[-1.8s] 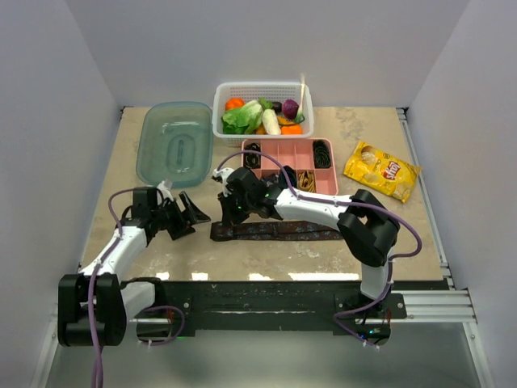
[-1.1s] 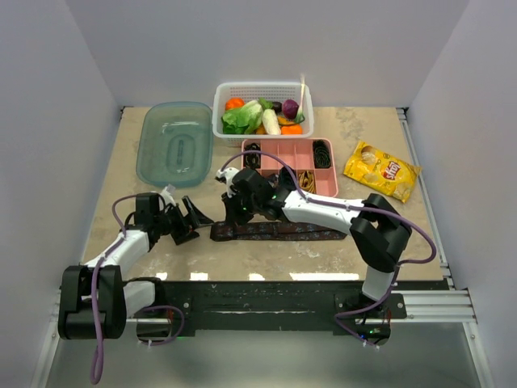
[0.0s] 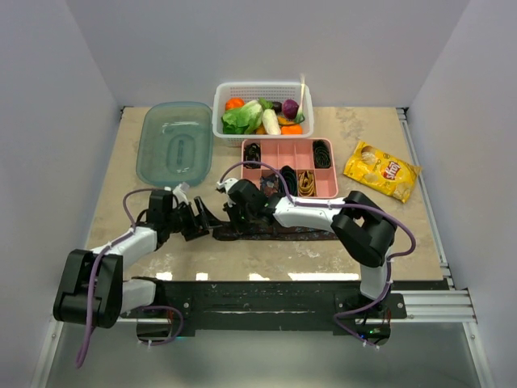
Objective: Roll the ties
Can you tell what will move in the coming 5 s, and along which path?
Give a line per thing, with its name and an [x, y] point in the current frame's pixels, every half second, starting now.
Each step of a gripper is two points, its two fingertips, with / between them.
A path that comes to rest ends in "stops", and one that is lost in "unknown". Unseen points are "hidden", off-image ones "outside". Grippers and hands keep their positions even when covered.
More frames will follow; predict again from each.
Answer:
dark patterned tie: [277, 231] [277, 231] [276, 231] [271, 231] [264, 232] [259, 232] [254, 232] [253, 232] [256, 232] stops
robot's left gripper: [208, 231]/[222, 224] [218, 228]/[224, 225] [218, 226]/[221, 225] [212, 226]/[216, 225] [208, 224]/[212, 223] [201, 219]/[206, 219] [197, 224]/[201, 225] [204, 229]/[209, 230] [211, 230]/[228, 234] [204, 213]/[232, 213] [184, 222]/[207, 211]
robot's right gripper: [233, 228]/[233, 228] [231, 228]/[231, 228] [230, 228]/[230, 228] [226, 225]/[226, 225] [217, 228]/[217, 228] [227, 216]/[227, 216] [249, 212]/[249, 212] [258, 213]/[258, 213] [256, 213]/[256, 213] [239, 215]/[240, 215] [217, 227]/[217, 227]

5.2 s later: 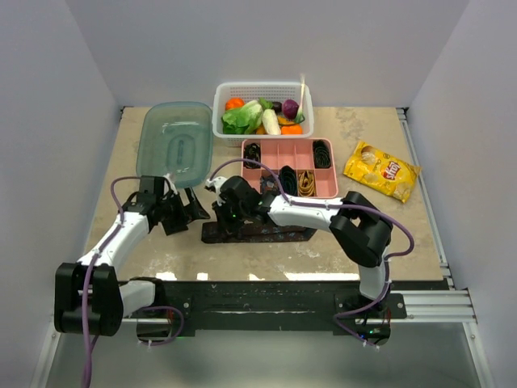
dark patterned tie: [258, 231] [258, 231] [259, 231] [260, 230] [259, 229] [258, 229] [251, 228] [242, 228] [242, 227] [246, 226] [247, 225]
robot's left gripper: [188, 227]/[208, 216] [197, 232]/[213, 223] [205, 234]/[218, 227] [213, 230]/[215, 229] [212, 220]/[213, 220] [212, 223]/[214, 223] [207, 219]/[209, 219] [198, 219]/[200, 219] [203, 223]/[206, 224] [215, 228]/[232, 232] [214, 218]/[240, 219]
robot's right gripper: [219, 229]/[219, 229] [224, 233]/[224, 233] [223, 231]/[223, 231] [224, 230]/[224, 230] [226, 228]/[226, 228] [223, 222]/[223, 222] [224, 222]/[224, 222] [246, 209]/[246, 209] [254, 214]/[254, 214] stops

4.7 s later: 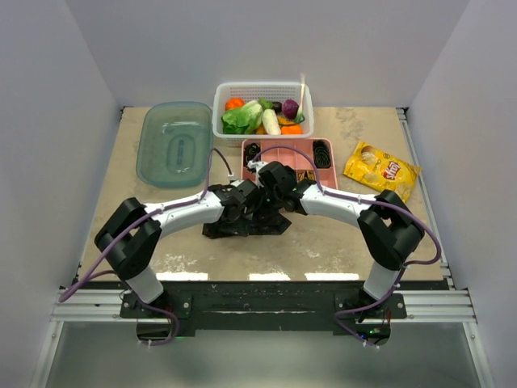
robot's left gripper: [217, 228]/[240, 233] [204, 205]/[230, 203] [187, 213]/[210, 205] [176, 212]/[196, 202] [175, 213]/[195, 203] [175, 212]/[195, 202] [177, 214]/[197, 204] [184, 223]/[202, 213] [193, 226]/[207, 215] [199, 221]/[213, 212] [207, 226]/[219, 219]
robot's right gripper: [254, 214]/[254, 214] [243, 216]/[244, 215] [215, 229]/[232, 211] [217, 235]/[232, 215] [220, 233]/[231, 217] [221, 233]/[230, 221] [222, 234]/[229, 225] [217, 231]/[230, 212] [218, 217]/[219, 217] [225, 225]/[225, 225] [226, 227]/[226, 227]

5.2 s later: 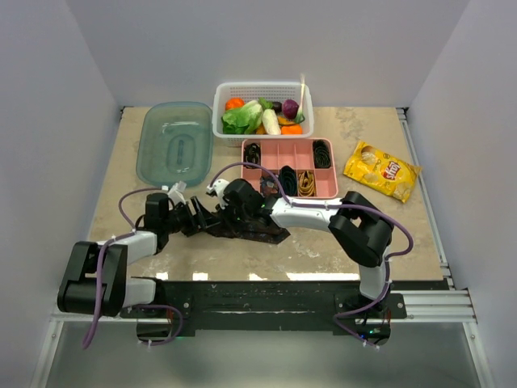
dark patterned tie: [247, 229] [249, 229] [247, 228] [244, 227] [241, 226] [237, 225] [228, 225] [227, 226] [228, 227] [231, 227] [233, 225]
robot's left gripper: [209, 225]/[220, 220] [216, 223]/[219, 222] [212, 221]/[215, 220] [211, 219]/[214, 218] [211, 216]/[214, 216] [206, 212]/[210, 212] [197, 213]/[202, 213] [200, 216]/[204, 216] [210, 220]/[214, 220] [218, 223]/[227, 224] [224, 223]/[247, 225]
robot's right gripper: [226, 226]/[226, 226] [226, 226]/[226, 226] [229, 225]/[229, 225] [230, 225]/[230, 225] [225, 224]/[225, 224] [228, 211]/[228, 211] [240, 210]/[240, 210] [249, 207]/[249, 207] [255, 211]/[255, 211] stops

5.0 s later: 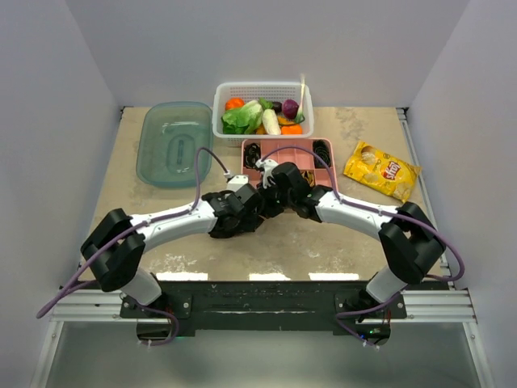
robot's left gripper: [224, 223]/[247, 224] [213, 207]/[239, 204] [182, 204]/[204, 194] [168, 210]/[187, 196] [171, 212]/[189, 199] [172, 211]/[190, 198] [175, 213]/[192, 201] [182, 212]/[185, 210] [204, 240]/[204, 240] [218, 251]/[218, 251] [221, 243]/[221, 243]
robot's right gripper: [255, 211]/[255, 211] [243, 210]/[243, 210] [220, 229]/[235, 209] [220, 231]/[233, 210] [223, 234]/[234, 213] [224, 238]/[232, 221] [220, 239]/[230, 219] [213, 215]/[229, 196] [218, 199]/[220, 198] [226, 208]/[226, 208] [229, 217]/[229, 217]

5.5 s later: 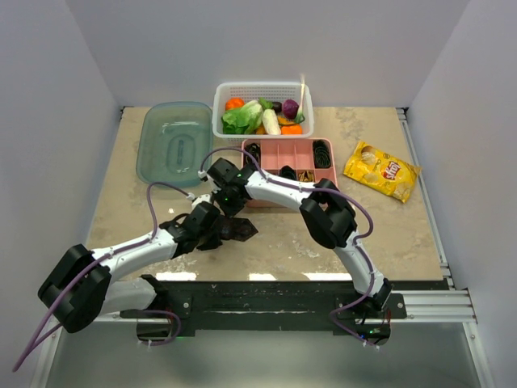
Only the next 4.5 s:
dark patterned tie: [229, 228] [230, 228] [232, 222] [231, 221] [231, 221] [231, 221] [230, 221] [228, 221] [226, 219] [216, 215]
robot's left gripper: [219, 241]/[219, 241] [219, 240]/[219, 240] [223, 230]/[223, 230] [218, 230]/[226, 228] [196, 210]/[218, 203] [197, 222]/[213, 210] [203, 225]/[216, 215] [213, 221]/[224, 216] [213, 218]/[219, 216] [203, 209]/[210, 208]
robot's right gripper: [228, 219]/[228, 219] [231, 213]/[231, 213] [231, 196]/[231, 196] [236, 203]/[236, 203] [226, 204]/[226, 204] [228, 215]/[228, 215] [230, 221]/[230, 221] [228, 221]/[228, 221] [227, 222]/[227, 222] [236, 206]/[236, 206]

